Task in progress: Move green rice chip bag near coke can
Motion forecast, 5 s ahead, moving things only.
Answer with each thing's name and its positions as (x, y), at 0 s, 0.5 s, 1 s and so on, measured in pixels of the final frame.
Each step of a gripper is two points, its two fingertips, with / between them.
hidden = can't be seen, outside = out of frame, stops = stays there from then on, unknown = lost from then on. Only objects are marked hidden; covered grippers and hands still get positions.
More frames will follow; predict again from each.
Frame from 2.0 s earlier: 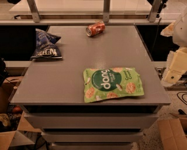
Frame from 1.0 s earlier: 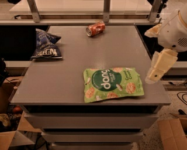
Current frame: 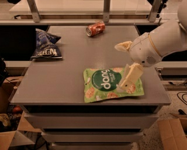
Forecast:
green rice chip bag: (113, 84) (113, 84) (113, 84) (113, 84) (113, 83) (113, 83) (113, 83) (113, 83) (113, 83) (125, 69) (134, 54)
white robot gripper with yellow fingers: (115, 47)/(119, 90) (110, 52)/(114, 93) (105, 57)/(109, 97) (104, 62)/(108, 95) (104, 66)/(107, 94) (103, 69)/(106, 92) (104, 69)/(107, 92) (104, 69)/(107, 92) (104, 69)/(107, 92) (119, 56)/(118, 76) (129, 41)/(126, 61)

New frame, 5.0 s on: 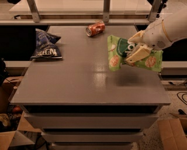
green rice chip bag: (134, 54) (133, 54) (130, 51) (126, 47) (123, 43) (121, 41) (120, 38) (118, 36) (115, 33) (115, 33) (117, 33)
white robot gripper with yellow fingers: (129, 41)/(126, 61) (128, 40)/(125, 60) (124, 38)/(123, 57) (121, 34)/(120, 53) (118, 32)/(118, 50) (116, 30)/(115, 47) (115, 28)/(113, 45) (113, 26)/(112, 42) (110, 23)/(108, 40) (111, 23)/(109, 39) (113, 24)/(110, 38)

